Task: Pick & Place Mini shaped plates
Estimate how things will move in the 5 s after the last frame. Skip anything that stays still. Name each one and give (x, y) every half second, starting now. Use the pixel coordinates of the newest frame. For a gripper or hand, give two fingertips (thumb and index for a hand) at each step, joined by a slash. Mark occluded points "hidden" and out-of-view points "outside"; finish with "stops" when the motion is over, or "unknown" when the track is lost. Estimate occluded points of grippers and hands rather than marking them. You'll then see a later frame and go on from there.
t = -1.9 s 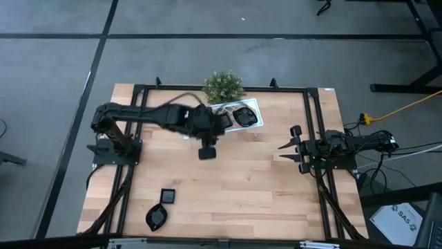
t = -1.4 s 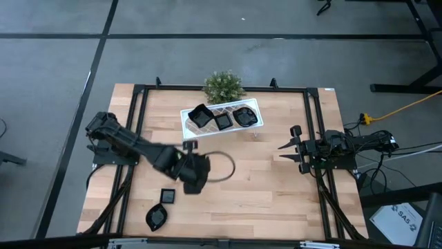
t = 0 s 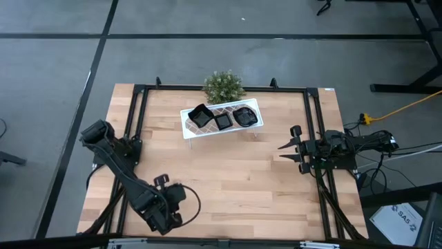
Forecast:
robot's left gripper: (178, 197)/(179, 202) (172, 209)/(174, 214) (167, 213)/(169, 218) (165, 221)/(170, 228) (160, 223)/(164, 231) (159, 220)/(162, 225) (161, 225)/(161, 225) (163, 228)/(163, 228) (173, 226)/(173, 226) (184, 217)/(184, 217) (197, 207)/(197, 208)

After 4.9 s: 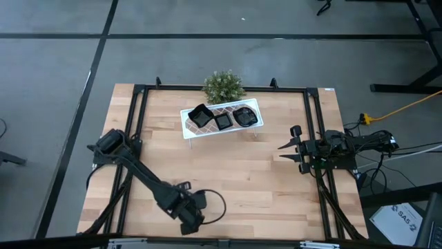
black leaf-shaped mini plate: hidden hidden (229, 163) (236, 148) (243, 125) (246, 116) stops
robot's left gripper: (194, 210)/(194, 210) (209, 192)/(209, 192) (220, 176)/(220, 176) (231, 159)/(231, 159) (238, 128)/(238, 128) (240, 119)/(239, 119) (239, 119)/(239, 119) (240, 117)/(238, 120) (239, 121)/(237, 125) (228, 138)/(226, 141) (226, 145)/(225, 147)

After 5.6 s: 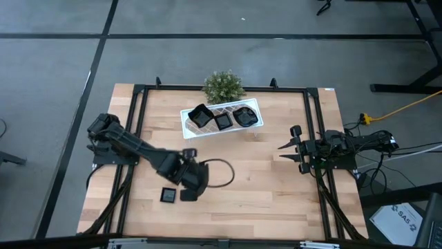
black square mini plate: (168, 195) (168, 195) hidden (168, 195) (168, 194) (168, 194) (177, 186) (189, 176) (207, 158) (221, 142) (225, 127)
robot's left gripper: (199, 174)/(199, 176) (181, 186)/(182, 192) (172, 199)/(172, 205) (167, 202)/(167, 207) (166, 197)/(166, 202) (167, 197)/(167, 200) (174, 198)/(174, 198) (188, 183)/(188, 183) (206, 163)/(206, 163) (219, 147)/(219, 147) (226, 125)/(226, 125)

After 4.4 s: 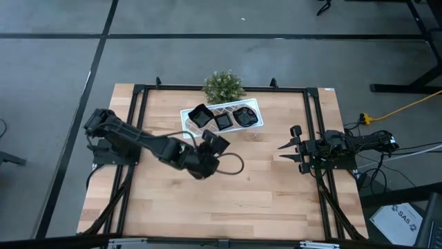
black square mini plate: (220, 145) (224, 130) (226, 119) (223, 120) stops
human hand: outside outside outside outside (137, 10)/(133, 15) (236, 30)/(230, 34) (315, 47)/(306, 48) (373, 59)/(366, 62) outside outside outside
robot's left gripper: (217, 150)/(217, 150) (223, 128)/(223, 128) (227, 124)/(227, 124) (222, 125)/(222, 125) (224, 122)/(224, 122) (225, 123)/(225, 123) (222, 123)/(222, 123) (222, 122)/(222, 122) (223, 117)/(225, 121) (225, 120)/(226, 124) (221, 138)/(222, 142)

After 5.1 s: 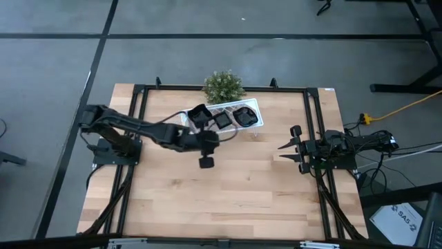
robot's left gripper: (220, 139)/(220, 144) (200, 146)/(200, 151) (186, 143)/(185, 148) (183, 139)/(182, 143) (179, 135)/(179, 139) (175, 132)/(176, 136) (175, 128)/(176, 132) stops

